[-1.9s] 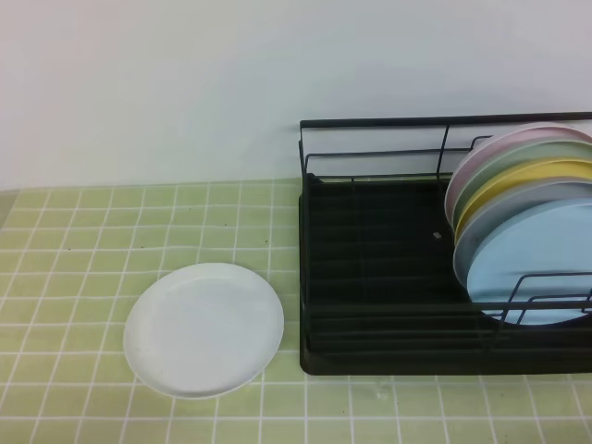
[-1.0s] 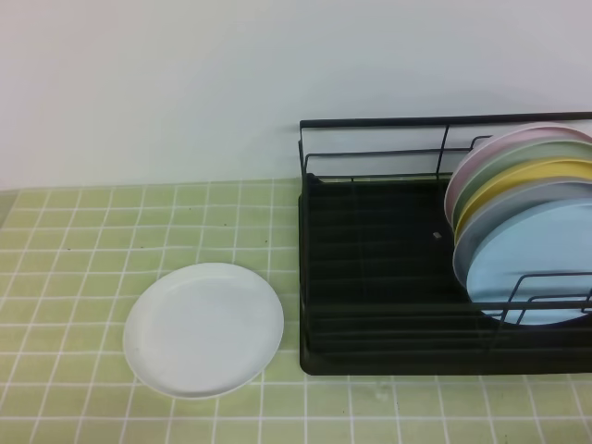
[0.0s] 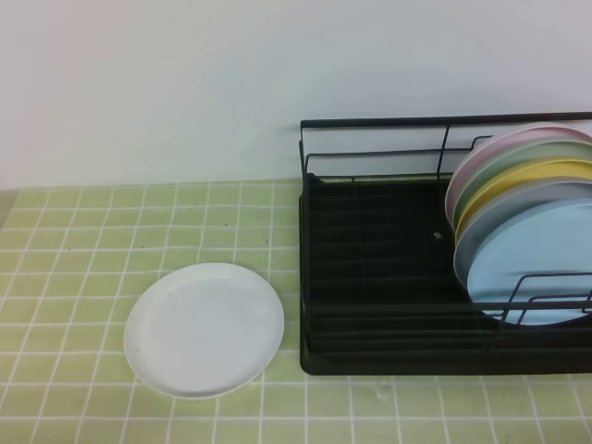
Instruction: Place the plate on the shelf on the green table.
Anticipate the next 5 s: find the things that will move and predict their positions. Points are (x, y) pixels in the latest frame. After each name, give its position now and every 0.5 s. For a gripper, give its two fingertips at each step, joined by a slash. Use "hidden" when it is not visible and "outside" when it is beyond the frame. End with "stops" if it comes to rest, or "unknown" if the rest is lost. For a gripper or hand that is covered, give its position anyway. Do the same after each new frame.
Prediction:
left gripper: outside outside outside outside outside outside outside outside (141, 312)/(141, 270) (147, 334)/(152, 291) (150, 341)/(156, 300)

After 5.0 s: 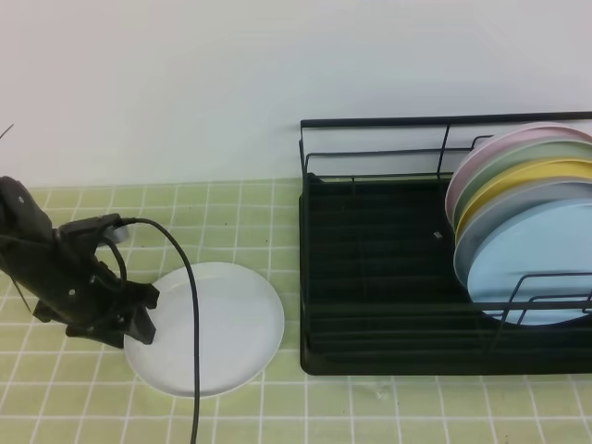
white plate: (204, 329) (234, 244) (264, 159) (338, 95) (588, 111) (588, 135) (588, 159) (588, 183) (572, 184) (568, 216) (557, 223)
left gripper: (150, 341)/(156, 300) (160, 246)/(165, 213) (171, 150)/(173, 127) (226, 79)/(227, 51) (460, 104)/(463, 17) (380, 84)/(377, 15) (301, 64)/(291, 13) (222, 44)/(204, 11) (106, 227)/(92, 211) (109, 253)/(96, 238) (104, 266)/(92, 252)

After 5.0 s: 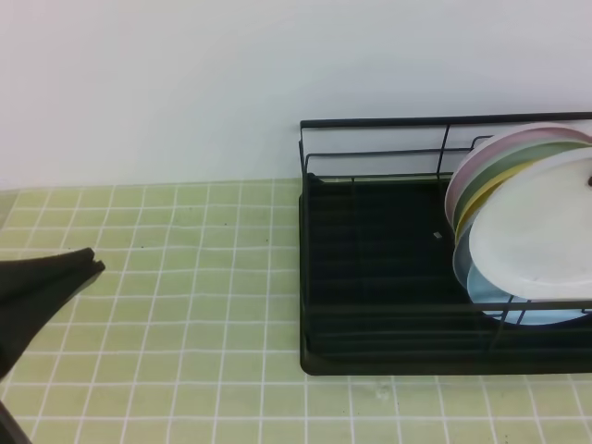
white plate: (557, 223) (559, 225) (559, 238) (553, 269) (550, 281) stops
right gripper: (588, 182)/(590, 165) (589, 188)/(590, 169) (588, 197)/(590, 173) (589, 212)/(587, 179) outside outside outside outside outside outside outside

